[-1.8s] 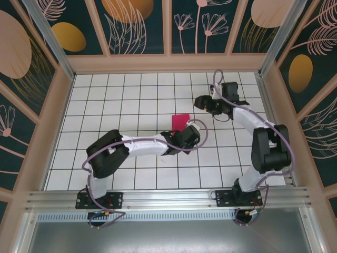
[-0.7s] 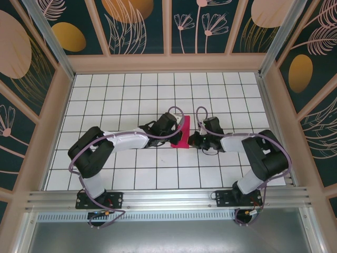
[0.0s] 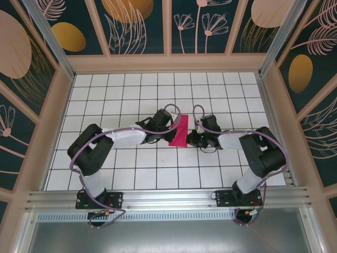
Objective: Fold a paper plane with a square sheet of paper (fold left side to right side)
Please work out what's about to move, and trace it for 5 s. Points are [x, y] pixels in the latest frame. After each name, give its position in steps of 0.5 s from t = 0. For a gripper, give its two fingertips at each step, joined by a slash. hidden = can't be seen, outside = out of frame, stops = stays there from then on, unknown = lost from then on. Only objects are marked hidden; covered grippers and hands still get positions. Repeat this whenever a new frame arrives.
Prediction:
robot's left gripper: [175, 131]/[176, 131] [174, 130]/[174, 130] [174, 129]/[175, 129] [174, 129]/[175, 129] [173, 129]/[174, 130] [174, 130]/[175, 130] [174, 130]/[175, 130] [174, 130]/[175, 130] [174, 129]/[175, 130] [171, 120]/[177, 122] [178, 134]/[182, 136]
robot's right gripper: [185, 141]/[186, 141] [185, 141]/[185, 141] [185, 141]/[185, 141] [185, 141]/[185, 141] [185, 141]/[185, 141] [189, 140]/[189, 140] [181, 126]/[181, 126] [177, 129]/[178, 129] [179, 131]/[179, 131] stops

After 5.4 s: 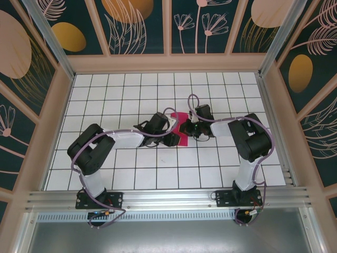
robot's right gripper: [179, 131]/[179, 131] [179, 131]/[179, 131] [181, 126]/[181, 126] [176, 136]/[176, 136] [178, 133]/[179, 133] [187, 125]/[188, 125] [180, 127]/[181, 128] stops

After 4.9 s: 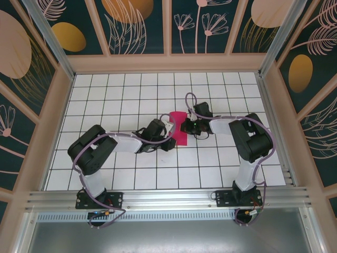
pink paper sheet: [178, 129] [178, 129] [178, 129] [178, 129] [178, 129] [178, 129] [178, 129] [178, 128] [177, 128] [177, 127] [182, 120]
robot's left gripper: [173, 140]/[176, 142] [170, 143]/[173, 144] [165, 146]/[168, 147] [174, 135]/[178, 136] [175, 136]/[178, 137] [169, 137]/[173, 139] [168, 121]/[177, 124] [172, 123]/[175, 124] [171, 123]/[171, 124] [170, 124]/[171, 124] [159, 112]/[173, 114]
robot's right gripper: [181, 130]/[181, 130] [180, 130]/[181, 130] [180, 130]/[181, 130] [180, 130]/[181, 130] [180, 130]/[181, 130] [181, 129]/[181, 129] [187, 118]/[193, 119] [188, 127]/[194, 128] [184, 127]/[191, 129] [176, 127]/[182, 129] [183, 119]/[184, 119]

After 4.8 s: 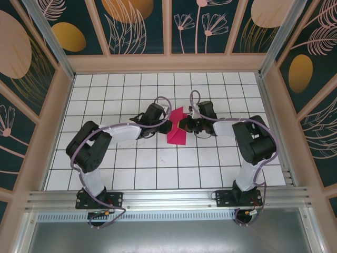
pink paper sheet: [177, 126] [189, 110] [187, 98] [185, 100] [174, 104] [162, 120] [166, 125] [169, 125] stops
robot's left gripper: [166, 122]/[171, 123] [156, 105]/[171, 106] [174, 106]/[179, 108] [178, 109]/[179, 109] [168, 111]/[169, 111] [160, 125]/[161, 125] [173, 129]/[175, 130] [178, 122]/[190, 124] [154, 117]/[166, 115] [164, 121]/[171, 119] [165, 125]/[165, 125]
robot's right gripper: [178, 126]/[178, 126] [191, 111]/[192, 111] [191, 104]/[191, 104] [190, 105]/[190, 105] [204, 102]/[214, 104] [223, 122]/[237, 128] [224, 125]/[238, 131] [212, 125]/[225, 130] [185, 121]/[197, 123] [184, 123]/[195, 126] [185, 125]/[197, 124]

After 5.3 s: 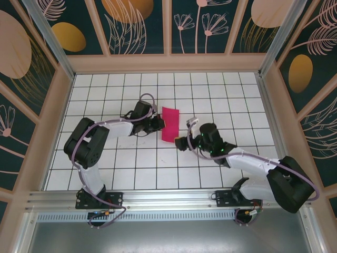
robot's left gripper: [165, 124]/[165, 124] [167, 125]/[167, 125] [167, 126]/[167, 126] [166, 127]/[167, 126] [153, 120]/[163, 117] [167, 114]/[172, 113] [170, 118]/[175, 117] stops
robot's right gripper: [175, 140]/[187, 131] [169, 152]/[176, 137] [164, 142]/[168, 134] [166, 140]/[166, 139] [166, 140]/[166, 140] [167, 142]/[167, 141] [166, 141]/[166, 141] [171, 137]/[171, 137] [172, 135]/[172, 134] stops

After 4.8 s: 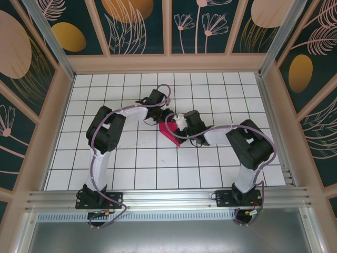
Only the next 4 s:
robot's left gripper: [171, 118]/[175, 118] [171, 118]/[175, 118] [171, 118]/[175, 118] [171, 118]/[176, 117] [165, 108]/[172, 108] [164, 123]/[167, 122] [168, 128]/[170, 127] stops
robot's right gripper: [173, 134]/[173, 134] [174, 135]/[174, 134] [174, 134]/[174, 134] [174, 135]/[174, 135] [173, 135]/[174, 135] [173, 135]/[173, 134] [173, 134]/[173, 134] [172, 134]/[173, 134] [172, 128]/[176, 125]

